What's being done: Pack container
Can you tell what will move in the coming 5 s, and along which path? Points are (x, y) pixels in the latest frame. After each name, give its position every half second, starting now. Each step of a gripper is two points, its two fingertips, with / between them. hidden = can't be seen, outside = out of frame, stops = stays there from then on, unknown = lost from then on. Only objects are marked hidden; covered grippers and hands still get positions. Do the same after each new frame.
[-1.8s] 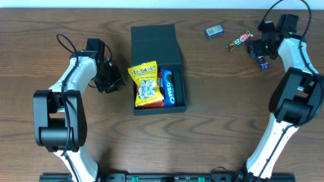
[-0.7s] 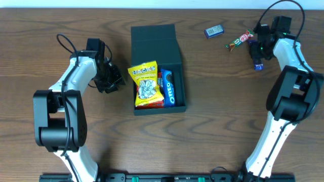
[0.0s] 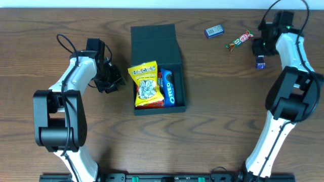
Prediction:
dark blue chocolate bar: (259, 53) (213, 45) (181, 66) (175, 82) (179, 87) stops
robot's right gripper: (254, 49)/(260, 49) (206, 45)/(212, 44) (173, 70)/(179, 70) (171, 81)/(177, 81) (171, 85)/(183, 83) (176, 58)/(194, 59) (231, 26)/(241, 35) (242, 29)/(249, 40) (238, 31)/(244, 41) (234, 38)/(240, 47) (236, 38)/(241, 46)

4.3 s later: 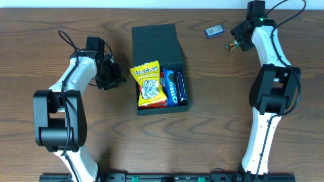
green and red candy bar: (239, 40) (239, 40) (239, 40) (241, 43) (242, 45) (244, 37) (197, 42) (180, 52) (179, 71) (174, 86) (177, 85)
robot's right gripper: (237, 34)/(243, 44) (234, 38)/(240, 47) (238, 36)/(243, 44) (237, 43)/(243, 50) (239, 49)/(243, 53) (241, 44)/(245, 46) (197, 41)/(201, 42) (175, 52)/(179, 51) (174, 91)/(177, 90) (171, 89)/(174, 88) (174, 89)/(178, 88)

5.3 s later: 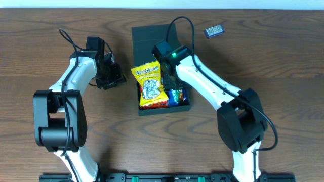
small blue pack with white label: (214, 31) (214, 31) (214, 31) (214, 31) (214, 31) (217, 36) (219, 40) stops
robot's right gripper: (172, 88)/(185, 87) (199, 15)/(214, 23) (205, 14)/(221, 29) (213, 7)/(213, 7) (213, 17)/(213, 17) (213, 28)/(213, 28) (215, 34)/(215, 34) (215, 10)/(234, 22) (217, 25)/(234, 35) (215, 33)/(230, 42) (214, 38)/(226, 46)

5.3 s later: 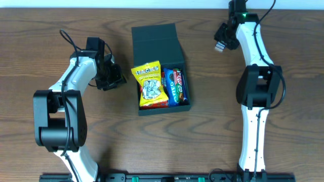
small blue pack with white label: (222, 42) (223, 44) (218, 34) (211, 45) (194, 66) (171, 82) (166, 85) (167, 85) stops
robot's left gripper: (117, 84)/(126, 81) (117, 84)/(126, 81) (117, 84)/(126, 81) (117, 84)/(126, 80) (117, 83)/(126, 79) (117, 83)/(126, 80) (117, 83)/(126, 80) (117, 75)/(125, 72) (105, 68)/(112, 62) (101, 70)/(108, 64) (100, 70)/(108, 64)
robot's right gripper: (219, 39)/(226, 45) (220, 41)/(226, 45) (220, 34)/(227, 37) (203, 44)/(213, 43) (172, 80)/(181, 78) (164, 96)/(173, 94) (161, 90)/(171, 88) (164, 73)/(181, 70) (152, 65)/(152, 65) (142, 80)/(142, 80) (150, 77)/(150, 77)

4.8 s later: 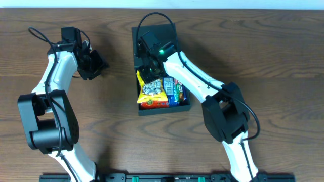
dark green box with hinged lid: (160, 70) (160, 70) (160, 70) (160, 70) (160, 70) (158, 54) (157, 67) (156, 80) (156, 85) stops
robot's left gripper: (100, 70)/(108, 64) (100, 70)/(108, 64) (107, 59)/(108, 59) (129, 64)/(130, 64) (136, 57)/(137, 57) (137, 41)/(137, 40) (133, 32)/(133, 32) (131, 31)/(131, 31) (134, 48)/(134, 48) (147, 79)/(147, 79) (150, 85)/(150, 85)
robot's right gripper: (147, 78)/(147, 78) (152, 66)/(152, 66) (164, 51)/(164, 51) (189, 59)/(189, 59) (178, 58)/(178, 58) (174, 51)/(174, 51) (180, 35)/(180, 35) (181, 40)/(181, 40) (208, 45)/(208, 45) (187, 90)/(187, 90) (175, 118)/(175, 118)

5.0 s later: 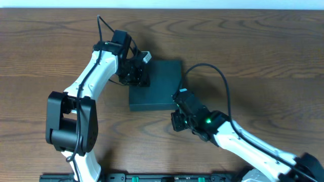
robot's left gripper: (150, 85)/(150, 85) (149, 85)/(150, 85) (148, 85)/(149, 85) (140, 76)/(140, 76) (122, 81)/(122, 80) (130, 71)/(130, 70) (130, 71)/(130, 71) (103, 75)/(104, 75) (69, 125)/(97, 116) (61, 139)/(90, 129) (62, 127)/(88, 118)
robot's right gripper: (175, 118)/(175, 118) (167, 109)/(167, 109) (164, 104)/(164, 104) (195, 93)/(195, 93) (197, 86)/(197, 86) (183, 91)/(183, 91) (184, 95)/(184, 95) (213, 74)/(213, 74) (209, 83)/(236, 70) stops

